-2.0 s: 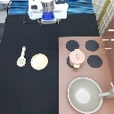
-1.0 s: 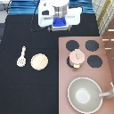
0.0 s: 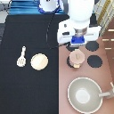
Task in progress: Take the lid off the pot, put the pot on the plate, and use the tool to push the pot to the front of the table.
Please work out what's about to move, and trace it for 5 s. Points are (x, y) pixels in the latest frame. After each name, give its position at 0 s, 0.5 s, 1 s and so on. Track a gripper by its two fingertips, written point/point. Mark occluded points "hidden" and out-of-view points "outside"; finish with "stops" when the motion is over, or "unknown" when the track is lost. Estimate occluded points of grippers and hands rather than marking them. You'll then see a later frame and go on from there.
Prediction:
pink pot lid: (77, 57) (77, 57) (77, 57) (77, 57) hidden hidden hidden hidden hidden (79, 36) (75, 38)
gripper: (69, 46)/(83, 44) (68, 52)/(82, 51) (70, 57)/(84, 56) (70, 58)/(83, 57) (72, 58)/(81, 57) (76, 58)/(77, 58) (79, 52)/(81, 52) (80, 45)/(81, 45) (79, 39)/(80, 39) (77, 36)/(79, 36) (73, 38)/(75, 38)

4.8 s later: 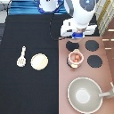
pink pot lid: (76, 37) (73, 41) (72, 44) (72, 46) (72, 46) (72, 46) (72, 46) hidden hidden hidden hidden
gripper: (75, 37)/(76, 37) (73, 41)/(74, 41) (72, 44)/(73, 44) (71, 45)/(72, 45) (68, 44)/(77, 43) (66, 41)/(79, 40) (64, 45)/(77, 45) (64, 53)/(77, 53) (63, 58)/(76, 58) (63, 58)/(75, 58) (65, 58)/(73, 58)

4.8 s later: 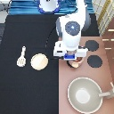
pink pot with cream handles: (76, 59) (77, 58) (78, 58) (72, 55) (58, 55) (45, 55) (36, 57) (31, 59) (34, 62) (37, 63) (38, 61)
reddish toy sausage: (78, 58) (79, 58) (80, 57) (74, 55) (60, 55) (46, 55) (37, 57) (32, 60) (35, 62) (38, 63) (39, 62)
gripper: (63, 58)/(75, 58) (66, 58)/(72, 58) (70, 58)/(72, 58) (64, 53)/(66, 53) (51, 53)/(53, 53) (36, 54)/(39, 54) (26, 55)/(28, 55) (23, 58)/(25, 58) (26, 61)/(28, 61) (29, 63)/(31, 63) (31, 60)/(33, 60)

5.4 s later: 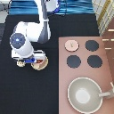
cream slotted spatula: (22, 57) (22, 57) (22, 57) (22, 57) (22, 57) (22, 57) (22, 57) (22, 57) (21, 57) (21, 55) (22, 49)
gripper: (31, 59)/(33, 59) (28, 61)/(34, 61) (21, 54)/(33, 54) (12, 49)/(26, 50) (8, 47)/(21, 47) (14, 48)/(25, 48) (17, 51)/(28, 51) (18, 51)/(28, 52) (21, 52)/(24, 52) (21, 49)/(24, 49) (22, 43)/(25, 43)

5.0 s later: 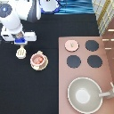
pink pot with cream handles: (38, 61) (38, 61) (38, 61) (38, 61) (38, 61) (38, 62) (37, 67) (36, 75) (35, 83) (35, 87) (34, 91)
round cream plate: (39, 62) (39, 62) (39, 62) (39, 62) (39, 62) (39, 63) (38, 68) (38, 77) (37, 84) (37, 87) (36, 92)
cream slotted spatula: (22, 49) (26, 45) (31, 40) (33, 42) (35, 43) (37, 46) (37, 52) (34, 60) (33, 66) (37, 69) (38, 72)
reddish toy sausage: (40, 60) (40, 60) (40, 60) (40, 60) (39, 61) (39, 62) (38, 67) (38, 76) (37, 83) (37, 87) (36, 91)
gripper: (22, 43)/(25, 43) (25, 39)/(27, 39) (30, 35)/(33, 35) (32, 36)/(35, 35) (33, 37)/(35, 37) (36, 40)/(39, 40) (35, 47)/(38, 46) (33, 54)/(36, 54) (32, 60)/(34, 60) (36, 63)/(39, 62) (38, 65)/(41, 65)

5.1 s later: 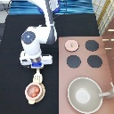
pink pot with cream handles: (34, 92) (33, 98) (33, 104) (33, 107) stops
round cream plate: (36, 93) (35, 97) (35, 102) (35, 106) stops
cream slotted spatula: (38, 73) (35, 78) (34, 84) (33, 87) (34, 84) (34, 79) (35, 73) (36, 70) (37, 68) (38, 65) (39, 64)
reddish toy sausage: (35, 92) (35, 98) (35, 104) (35, 107) stops
gripper: (37, 66)/(40, 66) (34, 70)/(37, 70) (33, 75)/(36, 75) (33, 79)/(36, 79) (33, 75)/(36, 75) (32, 71)/(35, 71) (32, 66)/(35, 66) (34, 62)/(36, 62) (36, 60)/(39, 60) (38, 58)/(40, 57) (34, 59)/(42, 59)

